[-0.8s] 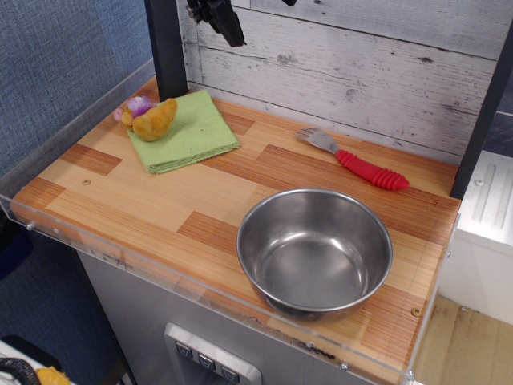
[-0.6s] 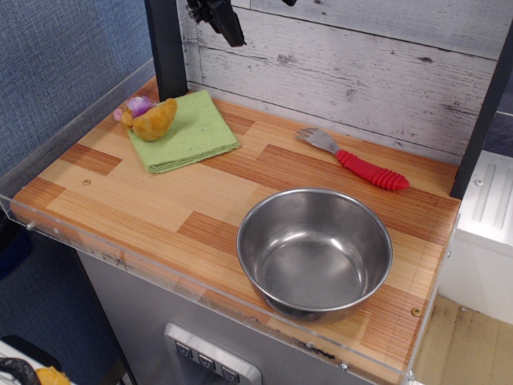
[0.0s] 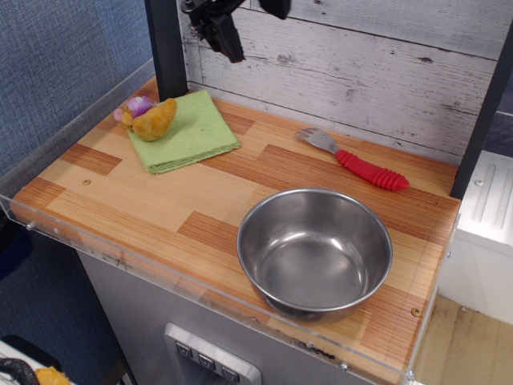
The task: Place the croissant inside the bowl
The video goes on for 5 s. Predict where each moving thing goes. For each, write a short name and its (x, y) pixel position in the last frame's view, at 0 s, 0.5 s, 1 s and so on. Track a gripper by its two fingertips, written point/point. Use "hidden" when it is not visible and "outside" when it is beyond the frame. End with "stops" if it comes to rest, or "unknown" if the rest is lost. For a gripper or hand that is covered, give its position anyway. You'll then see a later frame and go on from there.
plush croissant with pink and purple decoration: (148, 119) (148, 119) (148, 119) (148, 119) (148, 119) (147, 118) (150, 114) (157, 104) (164, 95) (194, 88) (239, 84)
black robot gripper: (237, 60)/(283, 18) (208, 74)/(227, 30) (188, 99)/(196, 61) (156, 116)/(168, 78) (137, 124)/(148, 87) (142, 128)/(151, 99) (148, 125)/(156, 102) (156, 112)/(163, 93) (164, 99)/(170, 83) (192, 92)/(199, 78) (235, 88)/(244, 76)

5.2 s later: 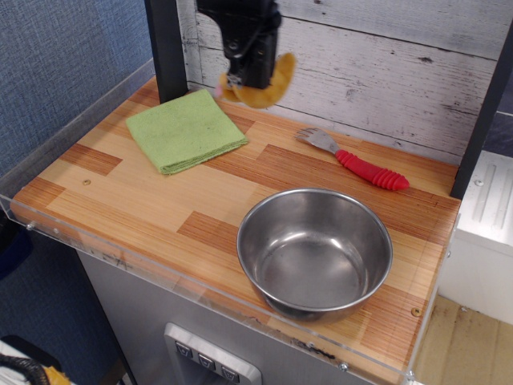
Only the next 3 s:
plush croissant with pink and purple decoration: (257, 83) (283, 138) (301, 203) (325, 250) (329, 265) (317, 267) (315, 278)
black robot gripper: (252, 87)/(261, 75) (270, 145)/(284, 131) (287, 217)/(302, 198) (312, 265)/(326, 244) (319, 281)/(332, 258) (306, 287)/(324, 256) (298, 297)/(327, 249)

